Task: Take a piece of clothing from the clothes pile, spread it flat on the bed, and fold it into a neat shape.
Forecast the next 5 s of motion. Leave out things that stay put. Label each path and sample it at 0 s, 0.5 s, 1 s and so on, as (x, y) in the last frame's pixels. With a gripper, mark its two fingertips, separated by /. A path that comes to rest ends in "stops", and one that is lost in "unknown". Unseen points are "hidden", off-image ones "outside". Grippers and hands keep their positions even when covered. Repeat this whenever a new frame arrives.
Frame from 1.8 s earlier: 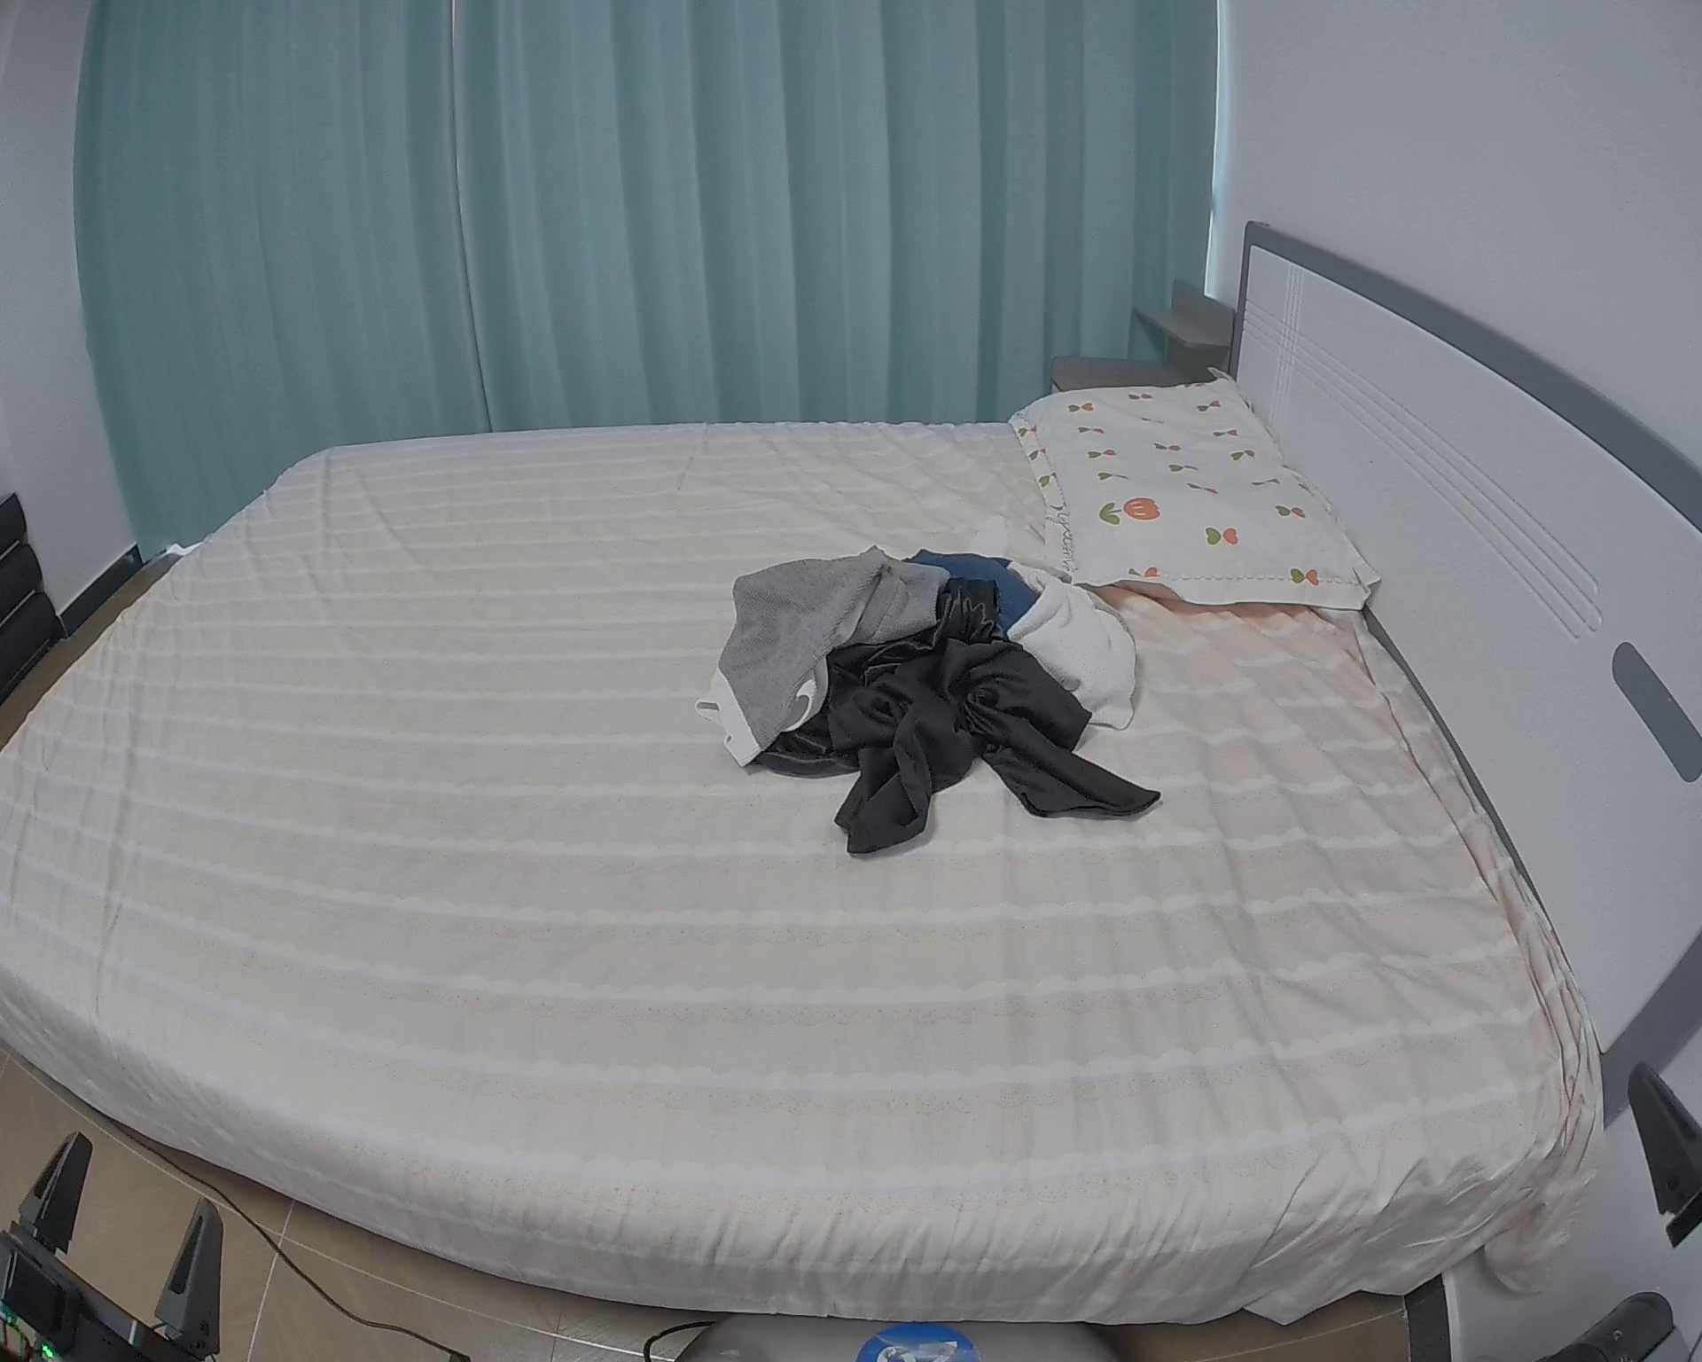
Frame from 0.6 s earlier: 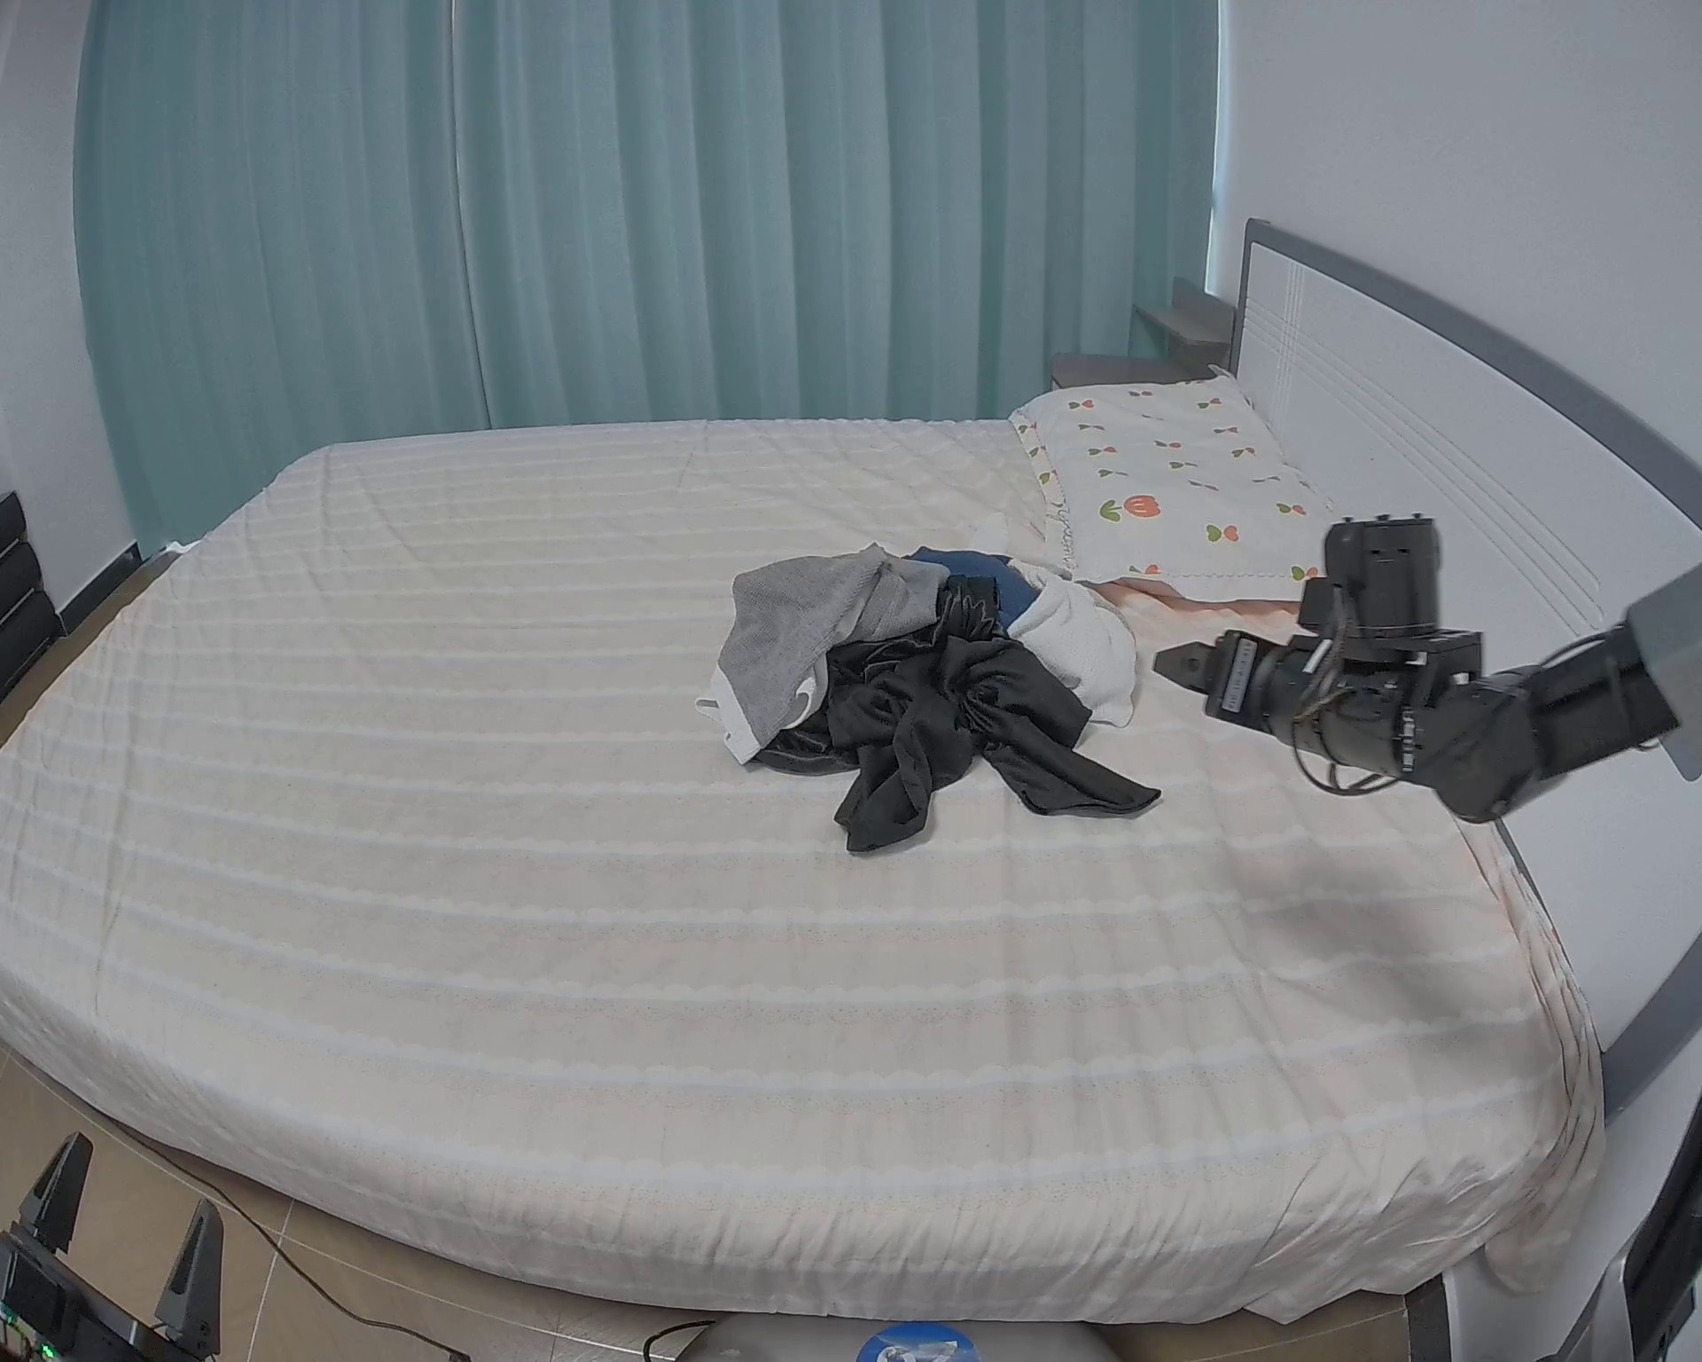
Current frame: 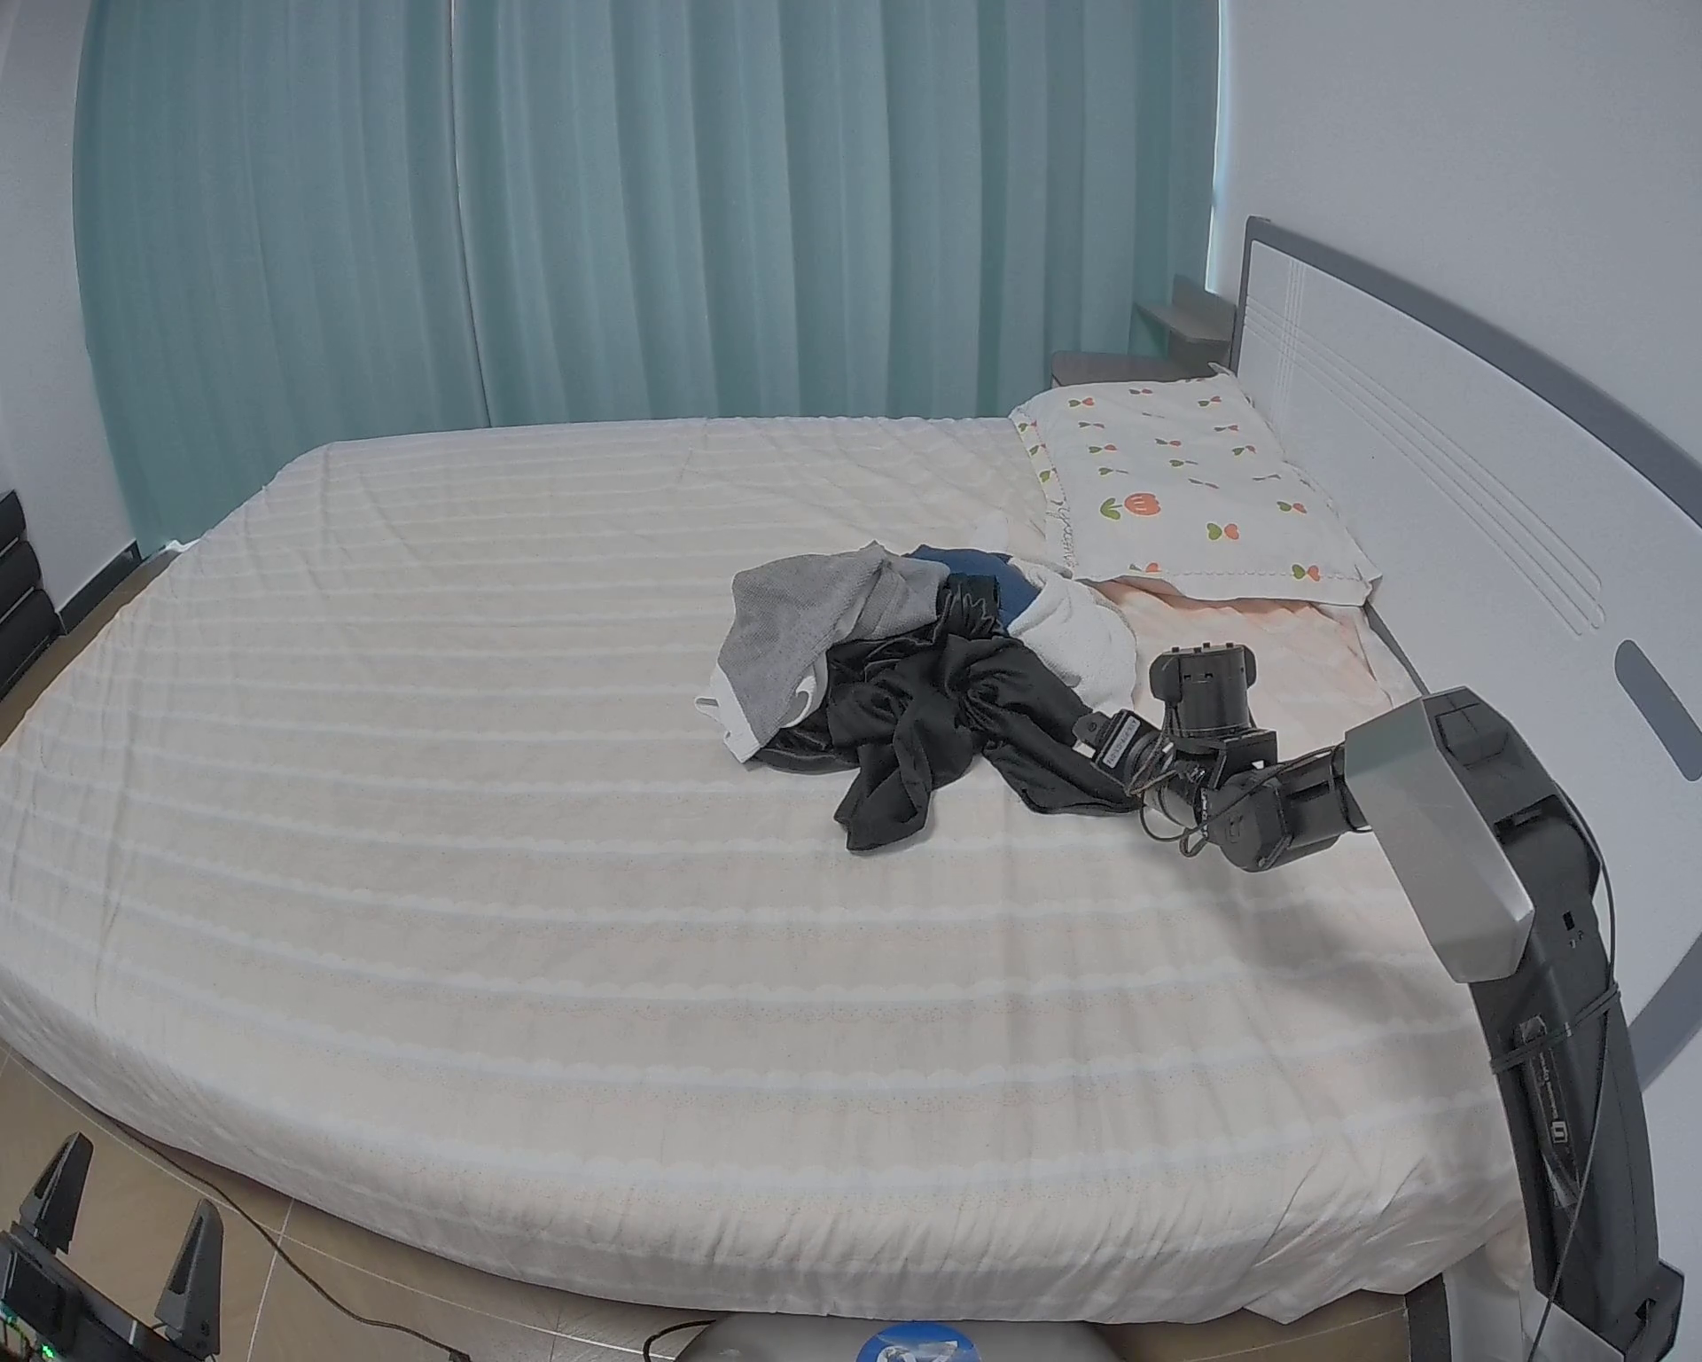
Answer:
black T-shirt: (963, 732) (963, 732) (963, 734) (970, 740) (977, 746) (1011, 785) (1030, 817) stops
robot's right gripper: (1087, 719)/(1168, 774) (1079, 757)/(1156, 810) (1088, 768)/(1156, 816) (1124, 784)/(1128, 787) (1132, 848)/(1136, 851) (1194, 950)/(1198, 952) (1211, 999)/(1276, 1007) (1161, 964)/(1238, 978) (1152, 972)/(1169, 975) (1186, 956)/(1190, 958) (1196, 916)/(1200, 919)

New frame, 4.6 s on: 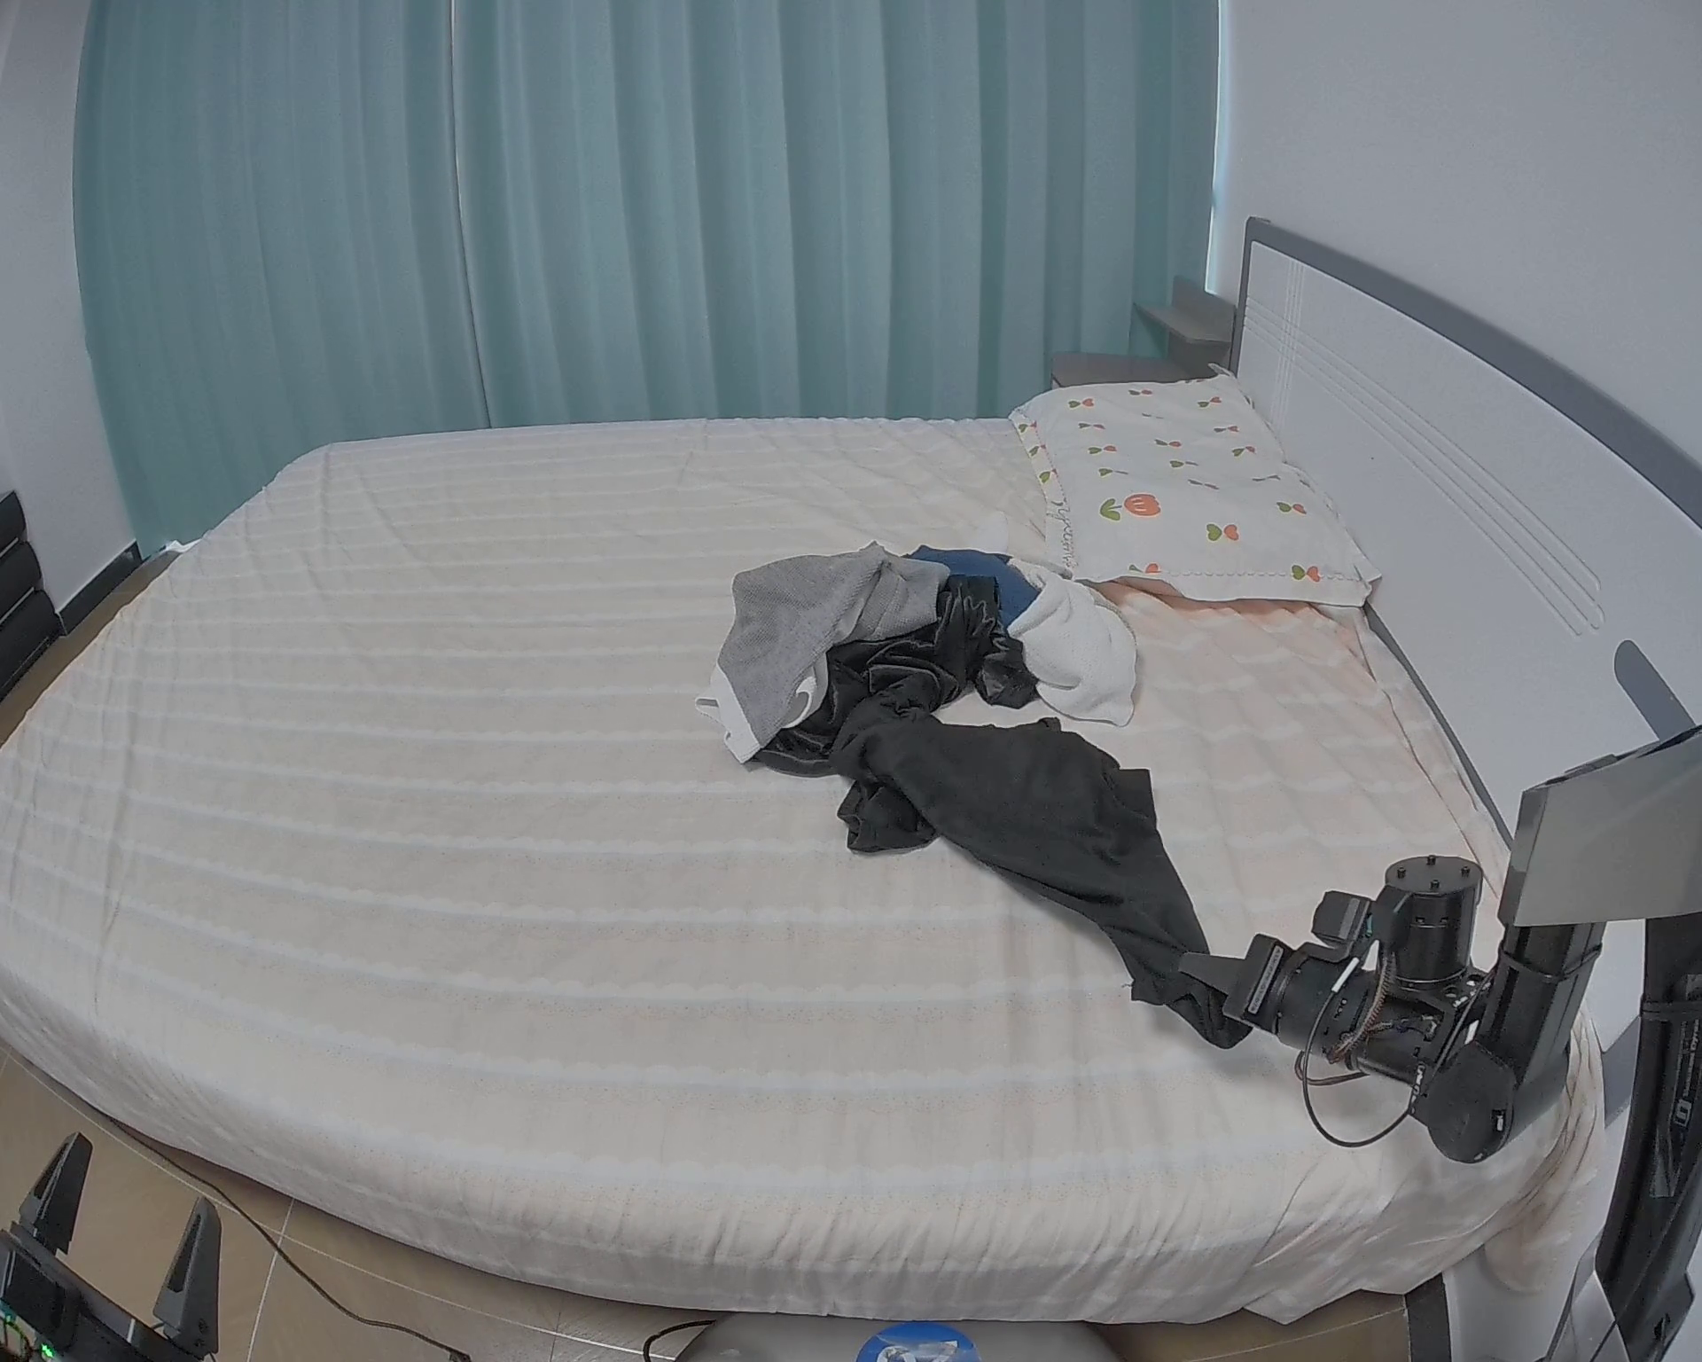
black T-shirt: (1032, 830) (1026, 825) (1024, 817) (1019, 821) (1015, 827) (1015, 844) (1034, 883) (1045, 910) (1053, 931) (1037, 942) (1096, 849)
robot's left gripper: (85, 1137)/(204, 1201) (84, 1134)/(206, 1203) outside/(24, 1036) (145, 946)/(270, 1025) (433, 951)/(573, 1004) (684, 919)/(826, 948) (780, 950)/(924, 986) (820, 898)/(974, 915) (827, 929)/(979, 946) (854, 909)/(1009, 925) (817, 832)/(967, 824)
robot's right gripper: (1188, 953)/(1192, 955) (1204, 891)/(1208, 893) (1219, 839)/(1223, 842) (1200, 864)/(1204, 866) (1187, 880)/(1191, 883) (1156, 896)/(1160, 898) (1147, 902)/(1151, 901) (1144, 926)/(1148, 925) (1163, 906)/(1167, 905) (1103, 937)/(1107, 935) (1186, 718)/(1190, 719)

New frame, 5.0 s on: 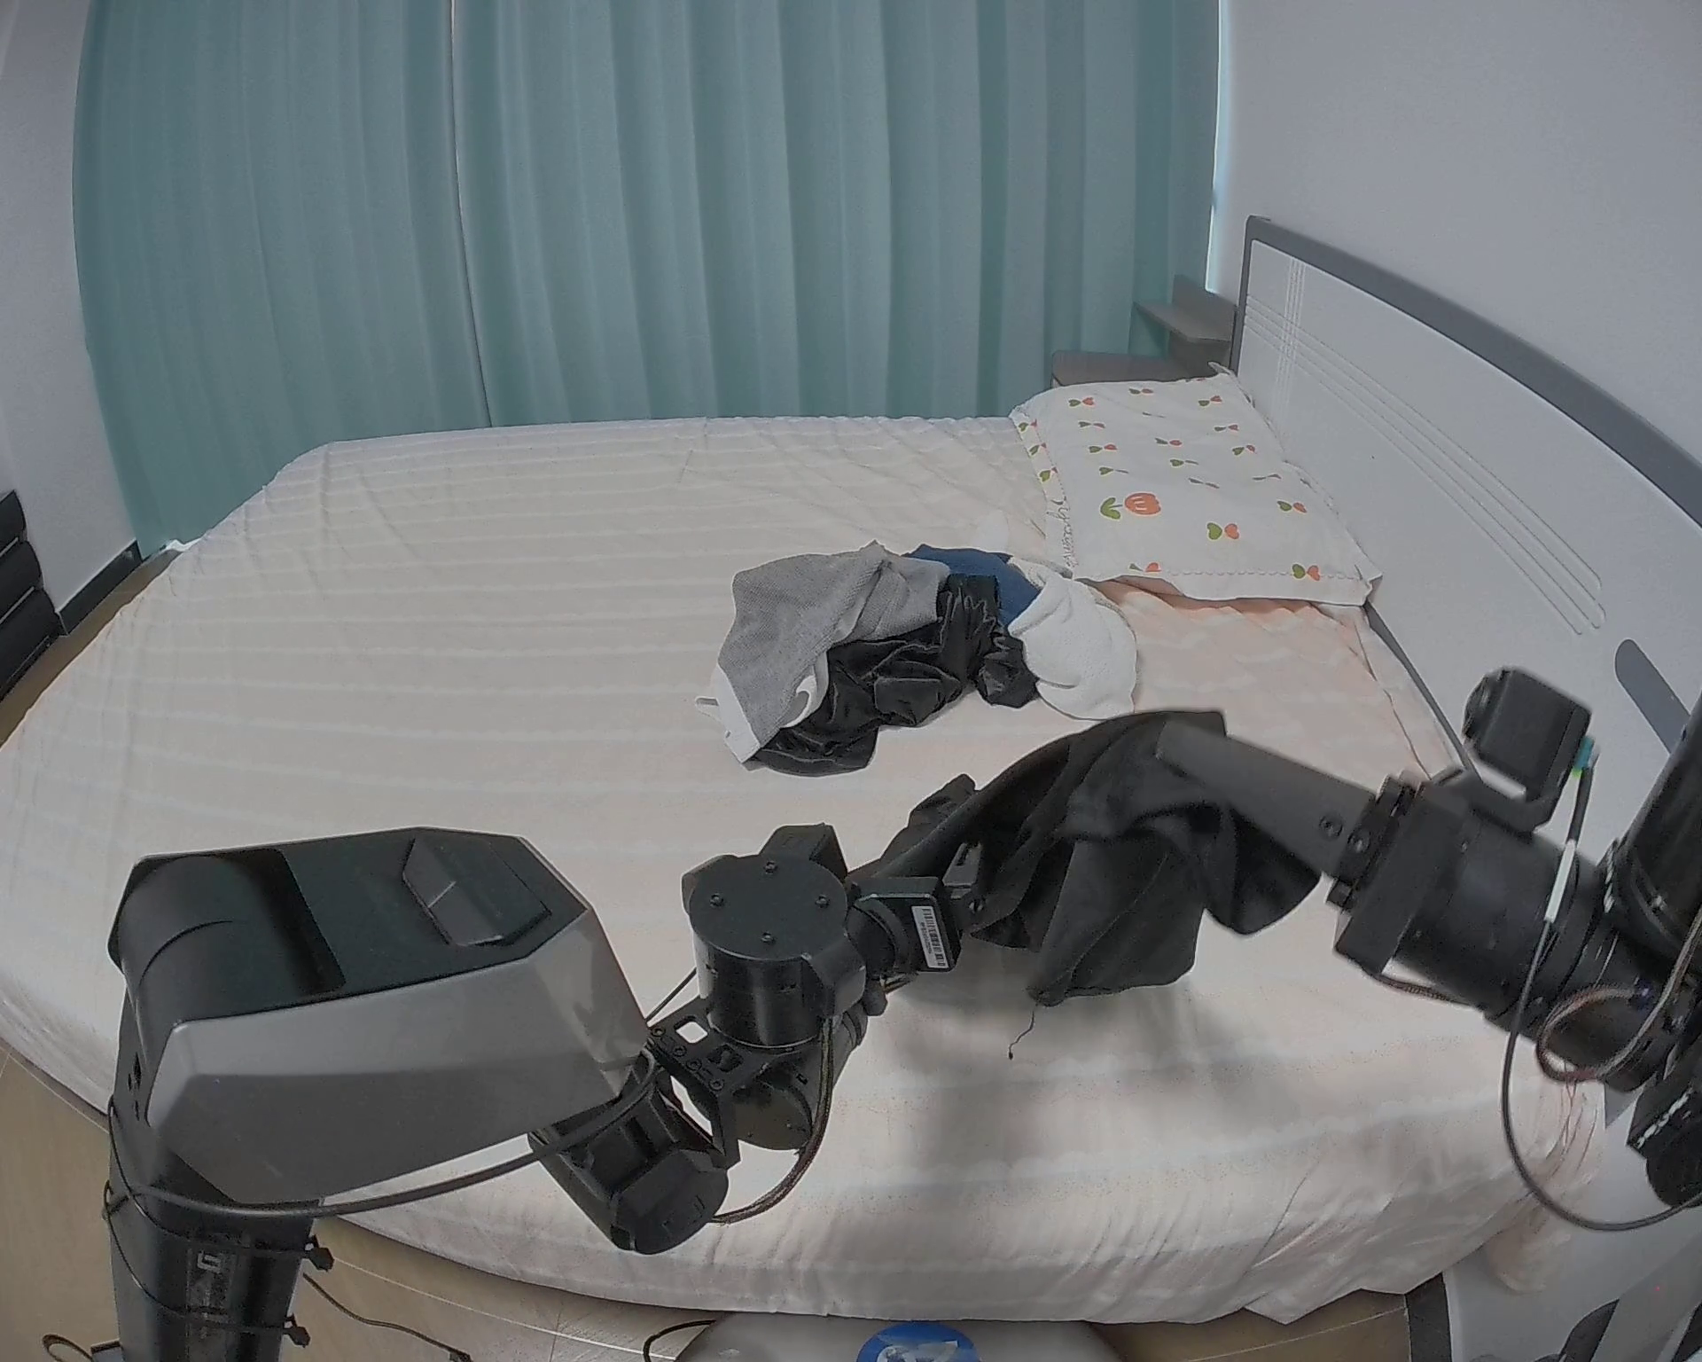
black T-shirt: (1096, 849) (1102, 825) (1103, 817) (1094, 831) (1086, 846) (1074, 822) (1065, 771) (1074, 744) (1092, 782) (1053, 770) (1001, 765)
robot's left gripper: (817, 832)/(967, 824) (713, 845)/(846, 827) (721, 867)/(851, 850) (646, 838)/(762, 809) (745, 933)/(878, 936) (824, 977)/(966, 1000) (864, 983)/(1004, 1006) (829, 978)/(961, 989) (878, 1019)/(893, 1019) (824, 886)/(833, 885) (612, 681)/(621, 678)
robot's right gripper: (1186, 718)/(1190, 719) (1322, 487)/(1323, 492) (1258, 547)/(1260, 551) (1245, 542)/(1248, 547) (1227, 565)/(1230, 569) (1202, 509)/(1204, 515) (1167, 452)/(1169, 459) (1192, 339)/(1194, 347) (1224, 402)/(1226, 409) (1194, 537)/(1197, 542) (1281, 476)/(1285, 482)

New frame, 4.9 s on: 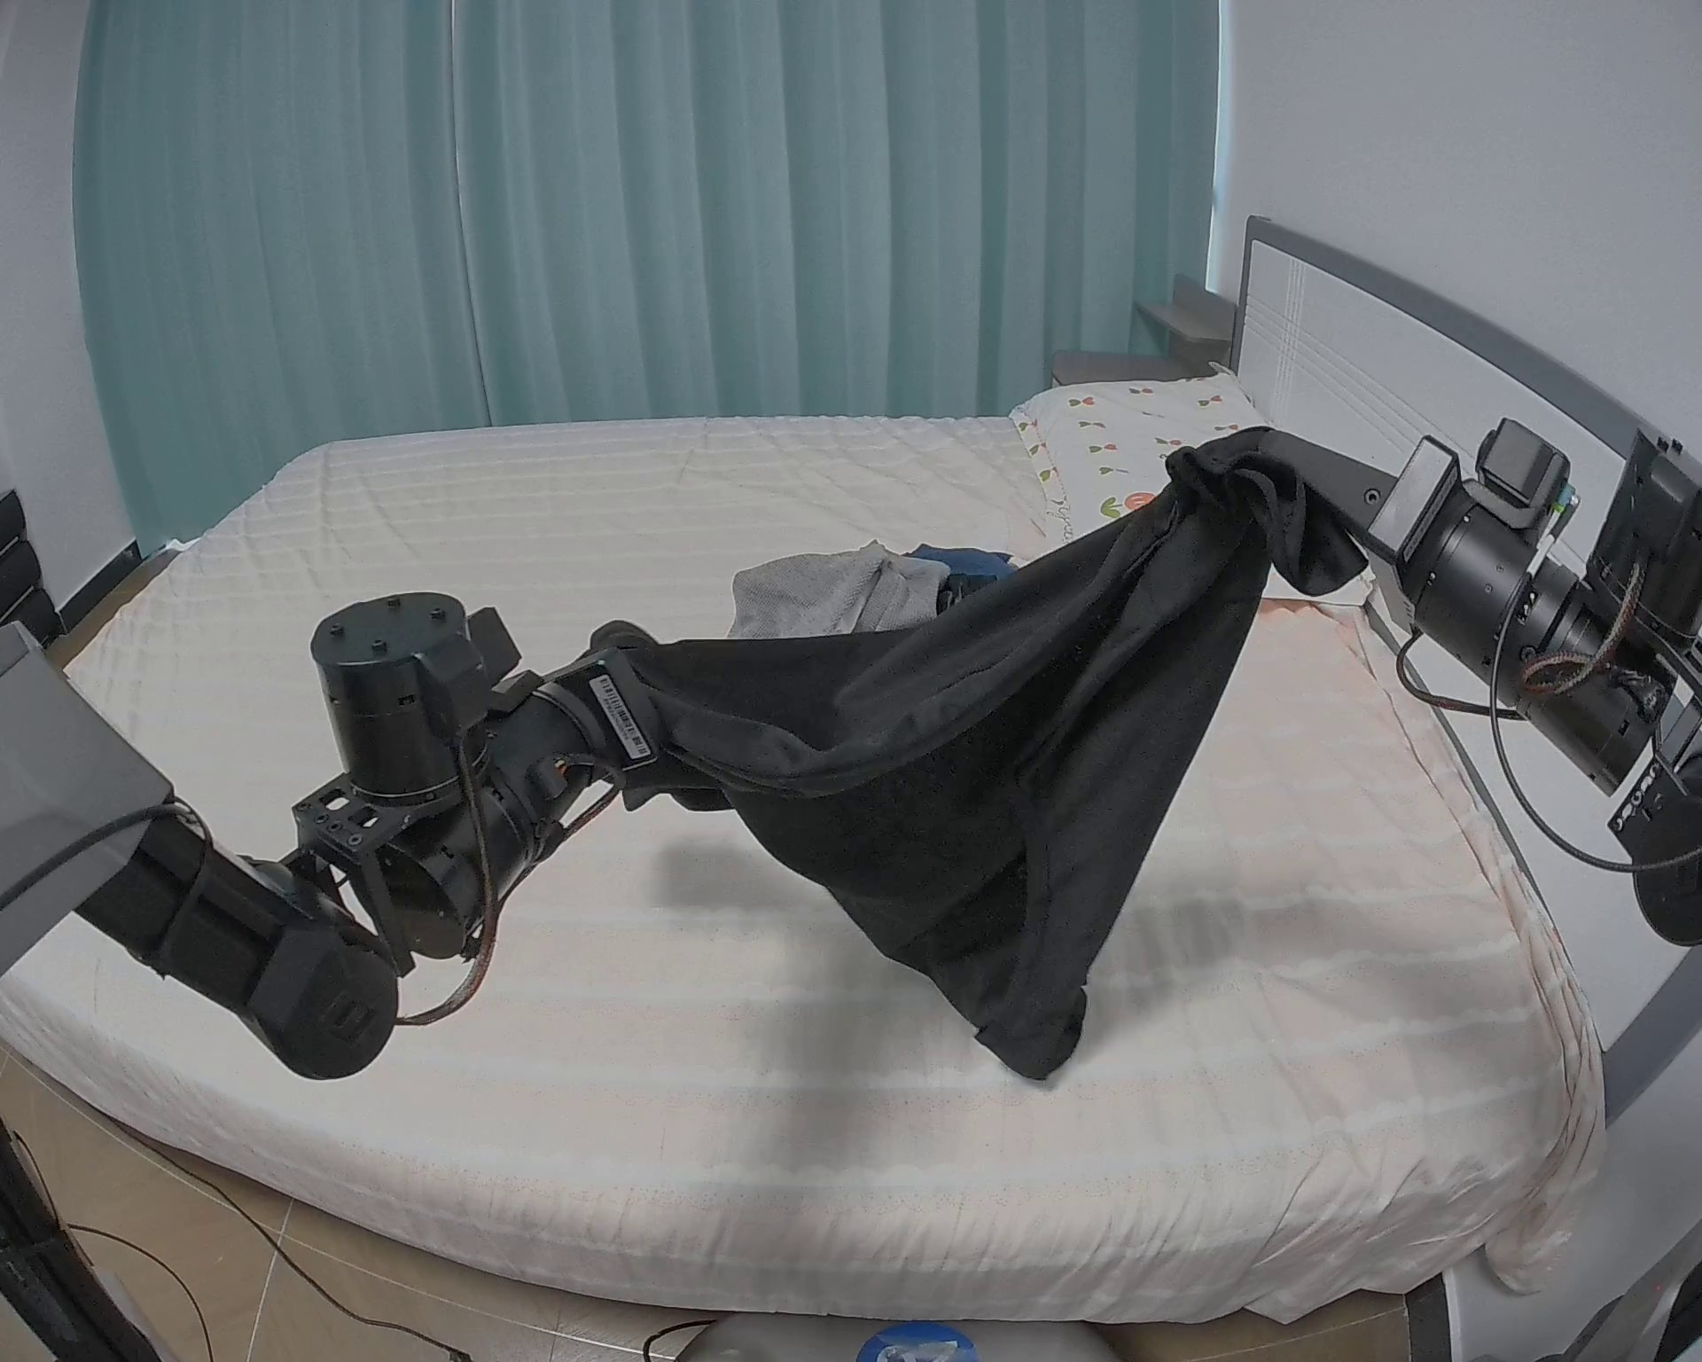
black T-shirt: (1005, 732) (984, 896) (973, 952) (967, 955) (962, 955) (956, 942) (947, 919) (940, 919) (928, 923) stops
robot's left gripper: (619, 658)/(628, 654) (644, 757)/(653, 755) (676, 864)/(684, 862) (678, 878)/(686, 876) (681, 895)/(689, 893) (659, 876)/(667, 874) (626, 854)/(634, 851) (608, 839)/(616, 836) (571, 833)/(579, 830) (571, 842)/(578, 839) (574, 860)/(582, 856)
robot's right gripper: (1280, 435)/(1283, 441) (1247, 693)/(1251, 697) (1217, 768)/(1221, 771) (1206, 801)/(1210, 803) (1206, 804)/(1210, 807) (1202, 796)/(1206, 799) (1224, 741)/(1229, 744) (1222, 745)/(1227, 747) (1217, 738)/(1222, 741) stops

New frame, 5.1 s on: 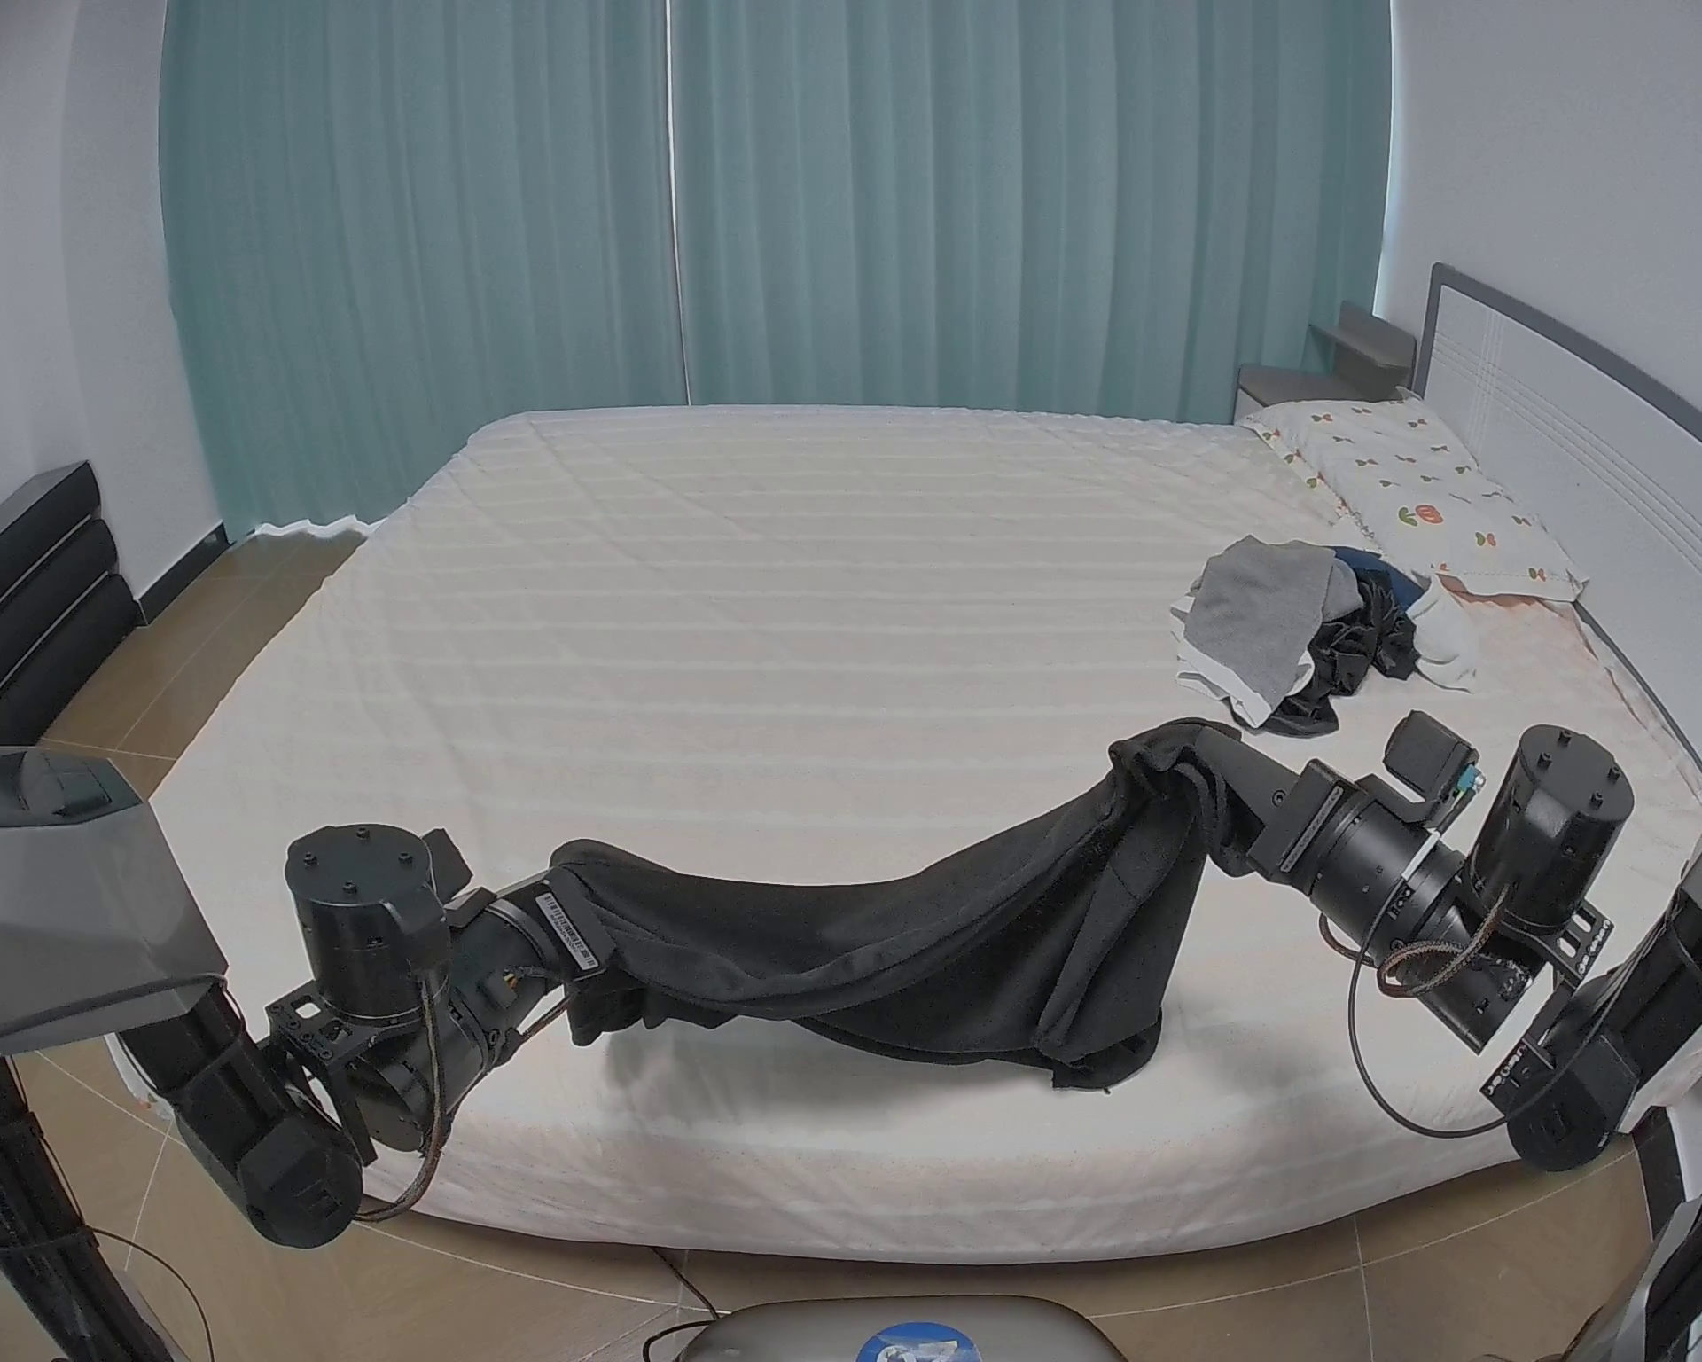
black T-shirt: (931, 934) (944, 923) (989, 822) (1014, 687) (1034, 705) (1005, 823) (968, 884) (955, 906) stops
robot's left gripper: (579, 867)/(587, 863) (606, 886)/(614, 883) (575, 817)/(583, 813) (510, 718)/(518, 711) (596, 703)/(604, 696) (700, 768)/(707, 763) (714, 801)/(763, 752) (610, 812)/(678, 732) (544, 861)/(624, 796) (540, 869)/(628, 802) (519, 912)/(609, 832)
robot's right gripper: (1217, 727)/(1222, 730) (1228, 735)/(1233, 738) (1331, 527)/(1335, 533) (1503, 194)/(1506, 202) (1379, 188)/(1384, 195) (1252, 400)/(1257, 404) (1160, 571)/(1192, 590) (1158, 684)/(1240, 726) (1192, 719)/(1269, 764) (1196, 817)/(1275, 860) (1206, 939)/(1284, 985)

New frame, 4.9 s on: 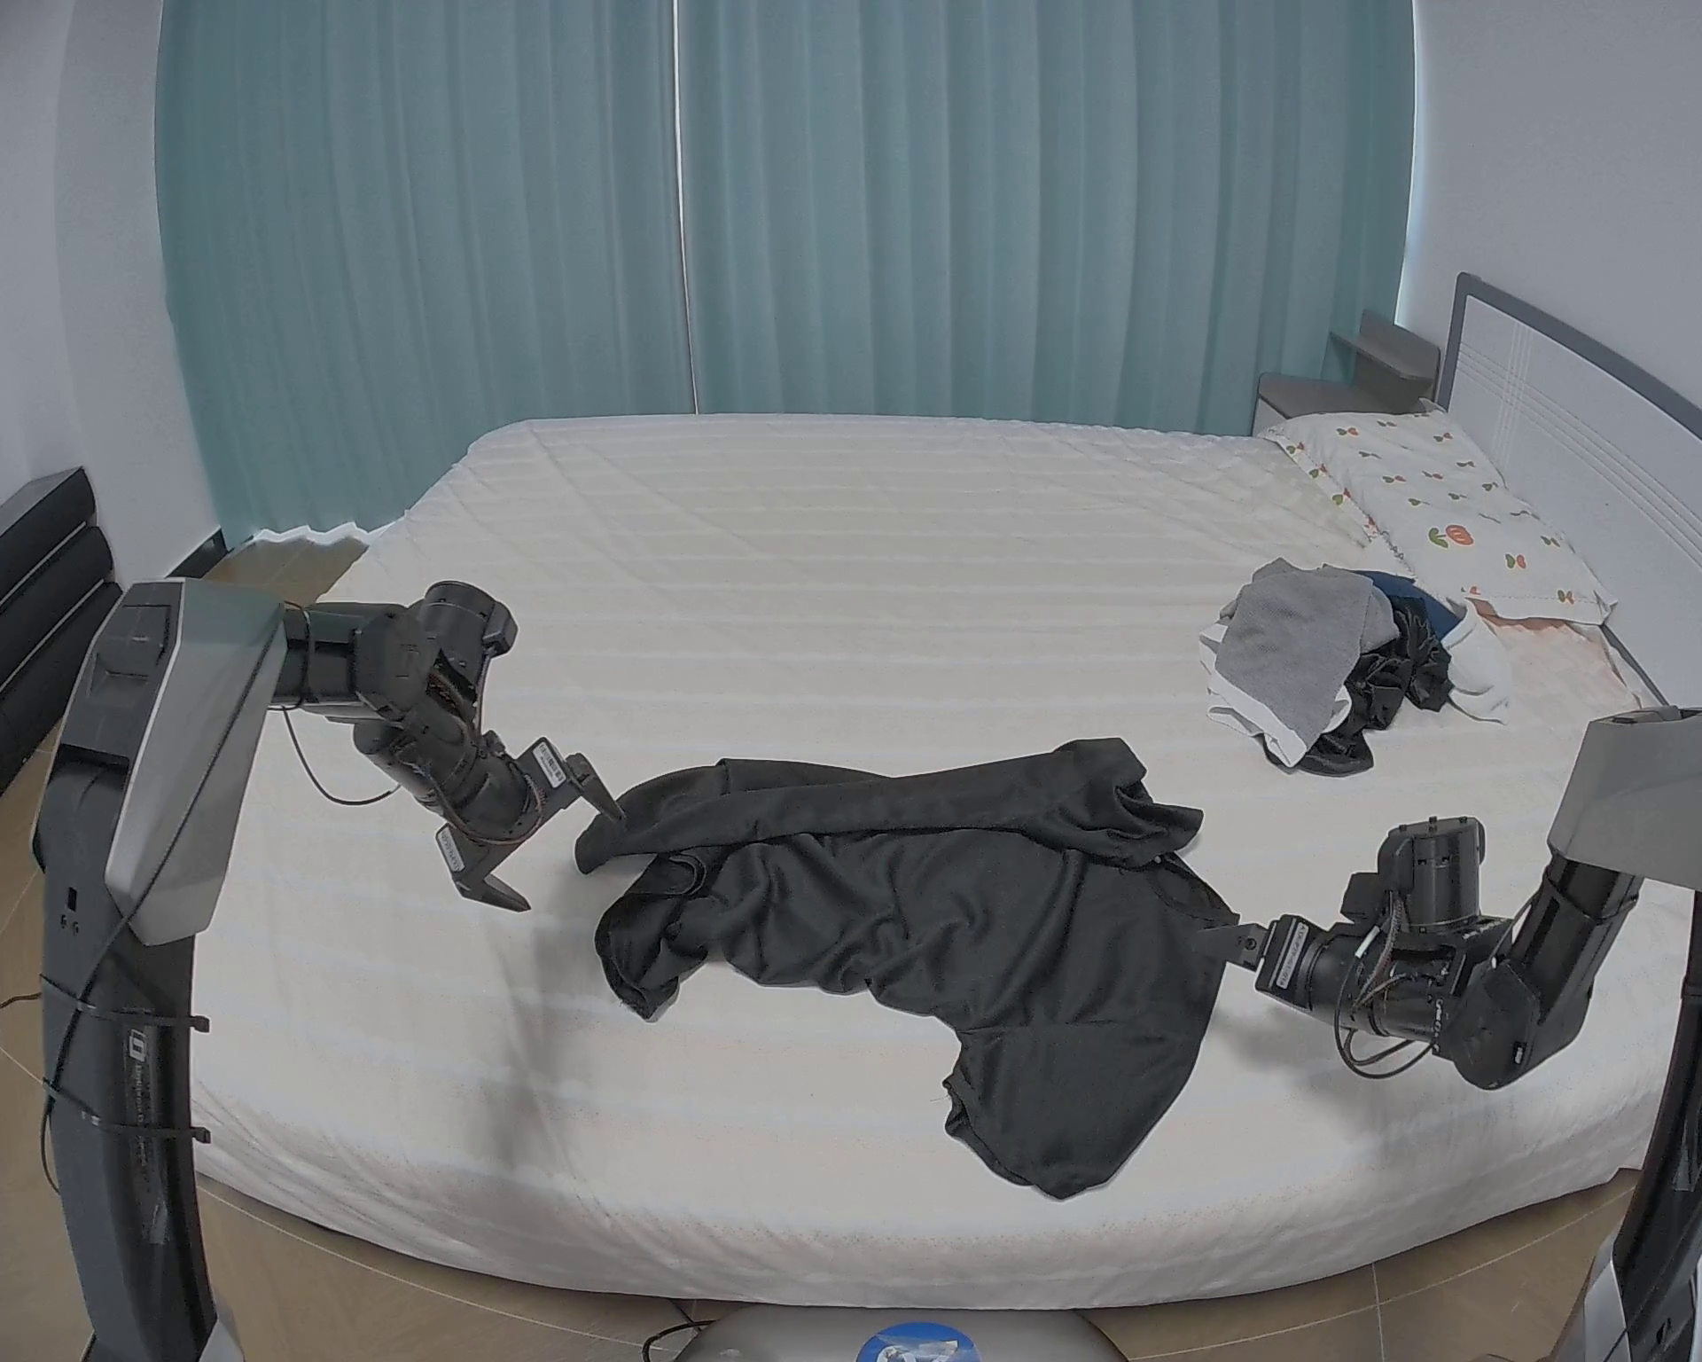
black T-shirt: (947, 915) (947, 915) (947, 915) (943, 887) (941, 874) (941, 872) (961, 883) (997, 914) stops
robot's left gripper: (527, 900)/(618, 823) (521, 942)/(604, 856) (582, 1002)/(653, 903) (580, 1021)/(651, 923) (581, 1013)/(651, 915) (571, 1005)/(635, 903) (565, 1005)/(629, 903) (588, 1002)/(660, 908) (610, 981)/(689, 897) (629, 956)/(714, 881) (653, 945)/(682, 922)
robot's right gripper: (1205, 929)/(1285, 970) (1164, 985)/(1242, 1035) (1082, 1103)/(1174, 1140) (1060, 1092)/(1150, 1136) (1042, 1031)/(1128, 1083) (1074, 1062)/(1087, 1069) (1140, 1103)/(1144, 1105) (1268, 1134)/(1272, 1135) (1310, 1068)/(1315, 1069) (1295, 1086)/(1299, 1087) (1294, 1088)/(1297, 1089)

